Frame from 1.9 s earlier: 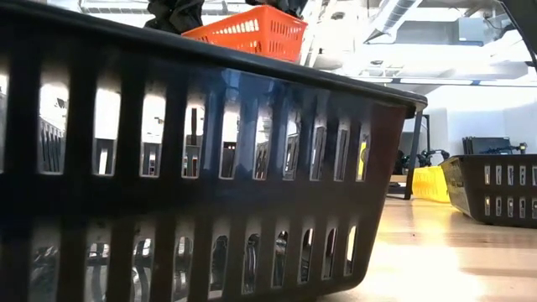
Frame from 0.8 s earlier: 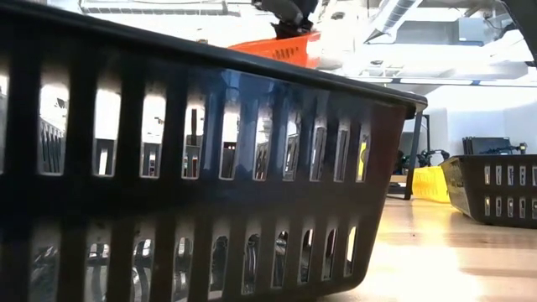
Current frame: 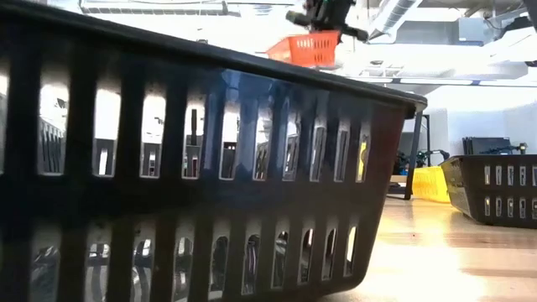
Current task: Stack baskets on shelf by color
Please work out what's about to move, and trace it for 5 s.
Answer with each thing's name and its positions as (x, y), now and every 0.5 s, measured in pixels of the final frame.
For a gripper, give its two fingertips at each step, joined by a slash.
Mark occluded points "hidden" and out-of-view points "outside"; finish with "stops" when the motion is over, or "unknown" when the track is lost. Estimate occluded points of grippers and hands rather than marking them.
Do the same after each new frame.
orange plastic basket: (304, 50) (294, 78) (325, 59) (344, 47) hidden hidden hidden hidden (315, 136) (312, 137) (310, 138)
robot's left gripper: outside (167, 1)/outside stops
robot's right gripper: (313, 69)/(313, 69) (296, 99)/(296, 99) (329, 91)/(329, 91) (365, 67)/(365, 67) (327, 76)/(327, 76) (306, 112)/(306, 112) (318, 123)/(318, 123) (308, 131)/(308, 131) (316, 140)/(316, 140) (317, 140)/(317, 140) (322, 149)/(322, 149)

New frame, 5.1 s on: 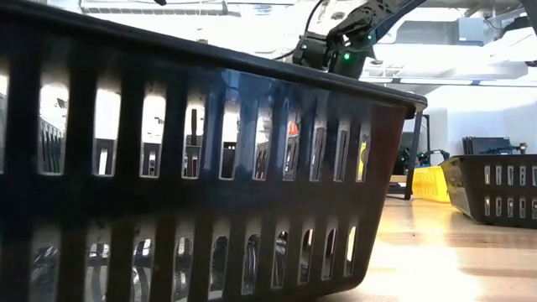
orange plastic basket: (310, 138) (310, 138) (310, 138) (308, 138) (304, 138) (299, 152) (299, 154) (296, 153) (294, 152) stops
robot's right gripper: (318, 150)/(318, 150) (316, 150)/(316, 150) (316, 151)/(316, 151) (313, 150)/(318, 151) (311, 147)/(314, 148) (311, 170)/(311, 170) (311, 162)/(311, 162) (301, 159)/(307, 161) (299, 154)/(306, 157) (299, 123)/(306, 125) (319, 129)/(325, 129)

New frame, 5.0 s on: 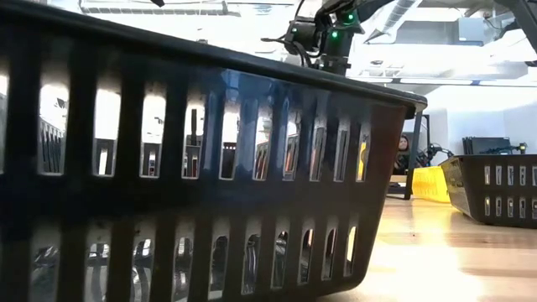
robot's right gripper: (319, 129)/(325, 129) (331, 110)/(336, 109) (343, 116)/(352, 113) (354, 129)/(361, 124) (362, 134)/(365, 132) (370, 134)/(371, 134) (354, 137)/(354, 137) (358, 147)/(359, 147) (356, 160)/(356, 160) (367, 149)/(367, 149) (359, 153)/(360, 153)

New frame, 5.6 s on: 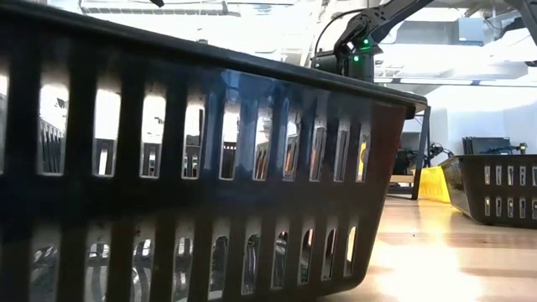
robot's left gripper: (165, 2)/outside (165, 2)/outside (165, 2)/outside (166, 1)/outside (167, 1)/outside (164, 16)/(163, 11) (165, 18)/(169, 9) (164, 16)/(168, 6) (163, 16)/(165, 7) (152, 9)/outside (135, 22)/(138, 8)
robot's right gripper: (356, 152)/(364, 151) (343, 127)/(353, 127) (344, 65)/(352, 67) outside outside outside outside (327, 42)/(327, 42) (339, 22)/(339, 22) outside outside

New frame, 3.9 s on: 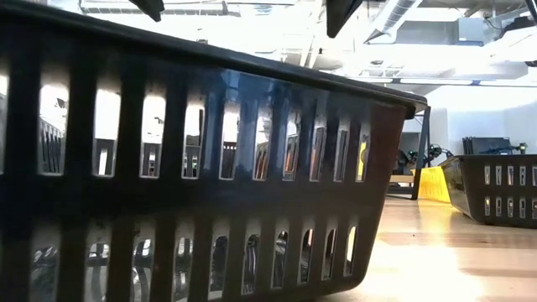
robot's left gripper: (163, 16)/(166, 7) (157, 13)/outside (135, 12)/outside (109, 61)/(89, 59) (104, 75)/(83, 69) (59, 119)/(27, 114) (53, 150)/(19, 148) (58, 154)/(25, 151) (36, 189)/(26, 189) (157, 119)/(157, 119) (227, 67)/(227, 67)
robot's right gripper: (334, 34)/(335, 34) outside outside outside outside outside outside outside outside outside outside

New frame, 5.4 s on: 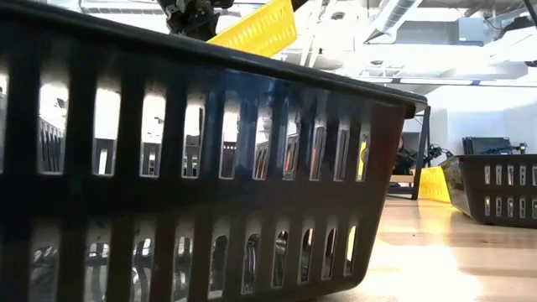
yellow plastic basket: (249, 39) (248, 47) (248, 55) (250, 55) (252, 55) (259, 60) (257, 53) (298, 50) (315, 29) (332, 31) (347, 48)
robot's left gripper: (228, 67)/(228, 67) (228, 77)/(228, 77) (222, 90)/(222, 90) (239, 83)/(239, 83) (231, 87)/(231, 87) (234, 80)/(234, 80) (239, 65)/(239, 63) outside (169, 28)/(165, 25) (122, 51)/(122, 45) (137, 47)/(134, 40)
robot's right gripper: (279, 13)/(286, 17) (263, 13)/(278, 26) outside/(283, 3) (258, 3)/(273, 17) (259, 37)/(273, 46) (282, 51)/(283, 52) (284, 46)/(284, 46) (314, 42)/(315, 42) (339, 15)/(339, 15) (362, 9)/(363, 9) (375, 48)/(375, 48)

